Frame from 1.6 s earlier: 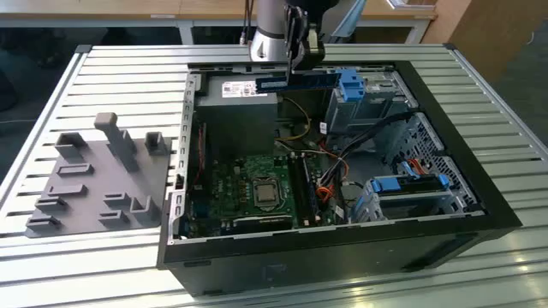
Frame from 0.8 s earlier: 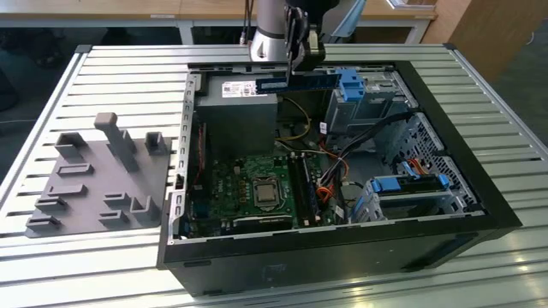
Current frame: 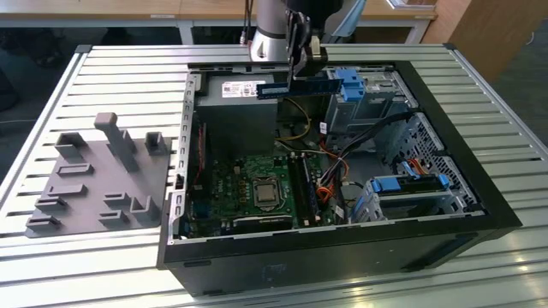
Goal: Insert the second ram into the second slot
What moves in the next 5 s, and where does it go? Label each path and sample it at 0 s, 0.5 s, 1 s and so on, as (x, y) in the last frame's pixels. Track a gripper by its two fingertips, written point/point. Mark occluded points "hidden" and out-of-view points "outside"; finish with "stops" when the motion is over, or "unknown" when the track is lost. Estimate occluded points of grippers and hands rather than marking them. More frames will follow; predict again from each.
blue RAM stick: (300, 88) (301, 95) (303, 103) (303, 104) (303, 106) (303, 108) (302, 110) (302, 111) (302, 113) stops
gripper: (295, 87)/(296, 88) (297, 94)/(298, 95) (299, 101)/(300, 103) (299, 104)/(300, 106) (299, 105)/(299, 107) (299, 107)/(299, 109) (299, 108)/(298, 109) (299, 109)/(298, 111) stops

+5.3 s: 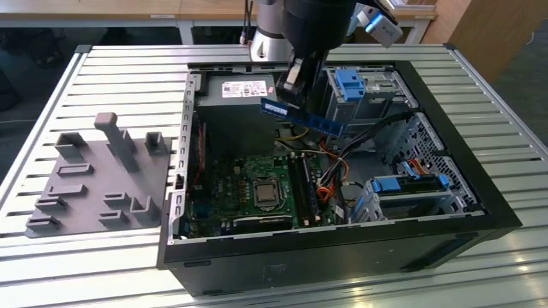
blue RAM stick: (302, 118) (302, 120) (301, 121) (301, 123) (300, 124) (300, 126) (300, 128) (299, 130) (299, 132) (298, 134) (298, 137)
gripper: (298, 114)/(297, 116) (298, 115)/(296, 117) (297, 117)/(296, 118) (297, 118)/(296, 119) (297, 120)/(295, 121) (297, 121)/(295, 122) (297, 122)/(295, 123) (296, 123)/(294, 124) stops

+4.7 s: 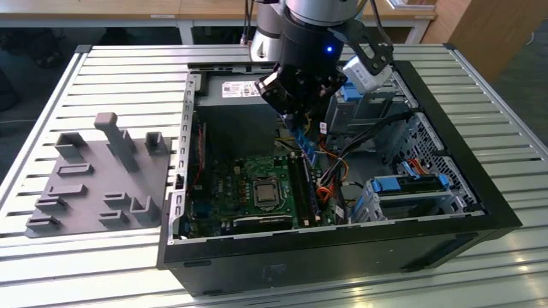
blue RAM stick: (298, 135) (297, 138) (297, 141) (297, 144) (296, 147) (297, 149) (297, 152) (298, 156) (298, 160) (298, 163) (297, 165)
gripper: (296, 126)/(294, 127) (296, 128)/(294, 128) (296, 129)/(293, 129) (296, 130)/(293, 130) (296, 132)/(294, 133) (297, 136)/(295, 136) (298, 139)/(295, 139) (298, 143)/(296, 143) (298, 146)/(296, 146) (298, 150)/(296, 150) (298, 154)/(295, 154)

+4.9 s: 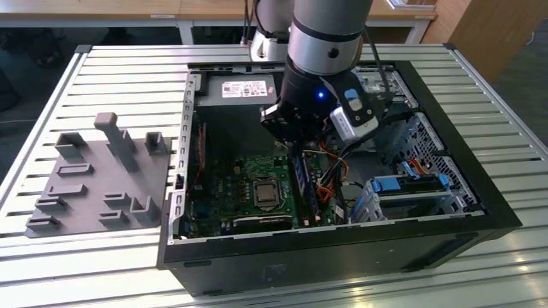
blue RAM stick: (297, 164) (297, 166) (298, 168) (298, 170) (298, 172) (298, 173) (297, 175) stops
gripper: (298, 153)/(295, 153) (299, 156)/(297, 156) (299, 156)/(297, 156) (299, 159)/(296, 159) (298, 162)/(296, 162) (298, 163)/(296, 163) (297, 165)/(295, 165) (297, 166)/(295, 166) stops

